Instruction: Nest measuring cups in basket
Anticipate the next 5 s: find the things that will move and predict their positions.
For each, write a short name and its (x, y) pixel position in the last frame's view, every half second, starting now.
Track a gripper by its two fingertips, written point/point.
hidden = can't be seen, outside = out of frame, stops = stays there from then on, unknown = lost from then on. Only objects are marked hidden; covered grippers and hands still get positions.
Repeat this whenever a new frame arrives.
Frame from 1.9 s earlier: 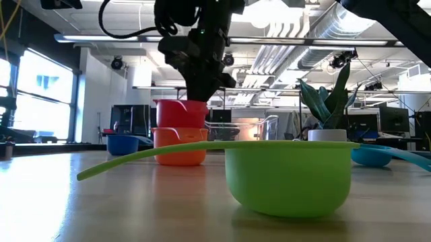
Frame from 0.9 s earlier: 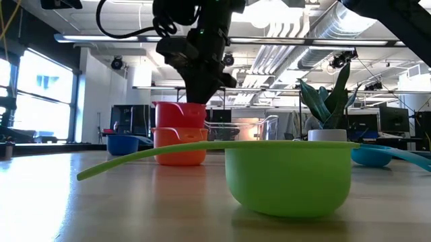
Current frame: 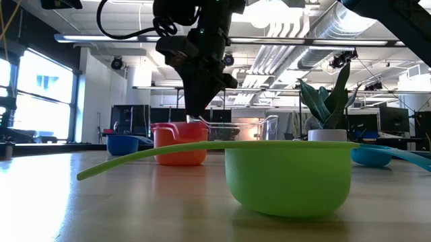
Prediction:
robot's left gripper: (81, 8)/outside (81, 8)/outside (84, 9)/outside (84, 10)/(82, 0) (89, 16)/(87, 8) (102, 39)/(104, 35) (123, 61)/(127, 59) (123, 90)/(128, 89) (121, 114)/(125, 114) (126, 131)/(129, 131) (123, 137)/(126, 138)
robot's right gripper: (190, 115)/(195, 116) (193, 113)/(200, 116) (209, 73)/(217, 77) (228, 60)/(238, 64) (228, 57)/(240, 61) (222, 74)/(230, 77) (248, 87)/(253, 88) (251, 87)/(254, 89) (249, 87)/(251, 89) (242, 87)/(245, 89) (239, 87)/(243, 89)

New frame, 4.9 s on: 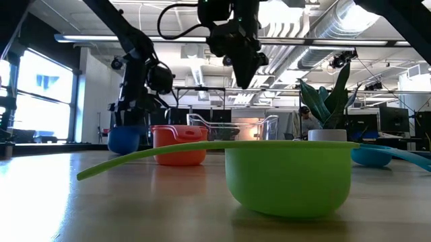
dark blue measuring cup: (125, 140) (125, 142) (125, 143) (126, 144) (126, 145) (127, 145) (127, 145) (128, 145) (129, 140) (133, 120) (150, 93)
robot's left gripper: (123, 137)/(126, 138) (121, 137)/(124, 137) (124, 133)/(127, 133) (124, 136)/(127, 137) (129, 132)/(131, 133) (127, 132)/(129, 133) (120, 135)/(123, 136) (121, 137)/(124, 137) (122, 136)/(123, 136) (126, 108)/(126, 108) (140, 87)/(140, 87)
robot's right gripper: (240, 87)/(244, 89) (234, 86)/(237, 89) (233, 86)/(237, 89) (231, 86)/(235, 89) (230, 87)/(234, 89) (228, 87)/(232, 89) (227, 87)/(231, 89) (227, 86)/(231, 89) (227, 86)/(231, 89) (233, 80)/(237, 82) (244, 59)/(248, 61)

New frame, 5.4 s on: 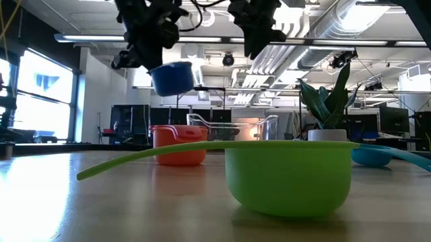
dark blue measuring cup: (172, 79) (176, 92) (179, 112) (179, 123) (178, 136) stops
robot's left gripper: (160, 78)/(160, 78) (164, 91)/(164, 91) (166, 107)/(166, 107) (164, 117)/(165, 117) (163, 117)/(168, 114) (164, 89)/(169, 84) (146, 52)/(148, 45) (125, 38)/(123, 31) (116, 37)/(113, 31) (119, 43)/(117, 38) (120, 43)/(118, 38)
robot's right gripper: (246, 57)/(251, 60) (248, 58)/(253, 60) (250, 57)/(255, 60) (250, 55)/(254, 58) (250, 55)/(255, 58) (258, 54)/(262, 56) (268, 64)/(274, 66) (272, 91)/(281, 91) (283, 119)/(296, 118) (282, 142)/(295, 141) (289, 154)/(296, 154)

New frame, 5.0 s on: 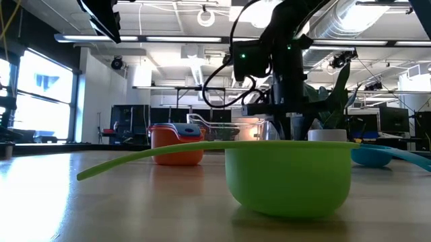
yellow measuring cup: hidden (271, 140) (275, 105) (289, 111) (279, 129) (269, 147) (268, 147) (267, 148) (269, 154) stops
robot's left gripper: (120, 43)/(118, 38) (119, 43)/(118, 38) (118, 43)/(117, 38) (117, 43)/(118, 38) (117, 43)/(121, 37) (117, 43)/(121, 38) (117, 43)/(121, 38) (117, 43)/(121, 38) (118, 43)/(120, 38) (129, 50)/(131, 44) (156, 63)/(157, 59)
robot's right gripper: (289, 154)/(296, 154) (287, 142)/(288, 142) (287, 107)/(287, 107) (288, 114)/(288, 114) (258, 125)/(258, 125) (256, 146)/(256, 146) (255, 146)/(254, 146) (256, 146)/(254, 146) (248, 130)/(245, 128) (244, 86)/(248, 86) (268, 65)/(273, 65)

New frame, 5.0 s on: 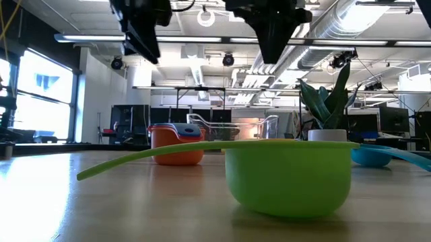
yellow measuring cup: (269, 154) (269, 154) (269, 154) (269, 154) (269, 154) (269, 154) (269, 154) (268, 153) (264, 144) (259, 124) (248, 101)
robot's left gripper: (156, 63)/(157, 59) (191, 69)/(194, 64) (227, 58)/(231, 50) (249, 48)/(253, 40) (260, 85)/(264, 78) (260, 122)/(265, 118) (258, 127)/(262, 123) (255, 142)/(259, 139) (253, 155)/(257, 153) (255, 154)/(256, 154) (252, 114)/(252, 114)
robot's right gripper: (268, 65)/(273, 65) (268, 41)/(274, 42) (277, 41)/(282, 41) (280, 46)/(284, 45) stops

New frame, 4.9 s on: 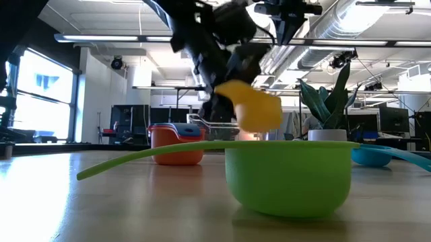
yellow measuring cup: (255, 108) (217, 73) (196, 56) (182, 70) (177, 94) (178, 107) (176, 118) (175, 126) (176, 130) stops
robot's left gripper: (253, 129)/(253, 129) (215, 79)/(216, 78) (182, 74)/(183, 74) (172, 79)/(172, 79) (159, 102)/(159, 102) (160, 119)/(161, 119) (158, 120)/(162, 120) (154, 121)/(163, 121) (158, 92)/(165, 90) (150, 46)/(153, 42) (140, 26)/(141, 22)
robot's right gripper: (279, 47)/(284, 46) (280, 48)/(284, 47) (280, 47)/(284, 47) (279, 48)/(282, 48) (280, 49)/(283, 48) (279, 49)/(282, 48) (279, 49)/(282, 48) (279, 49)/(282, 48) (278, 45)/(281, 47) (285, 15)/(290, 20) outside

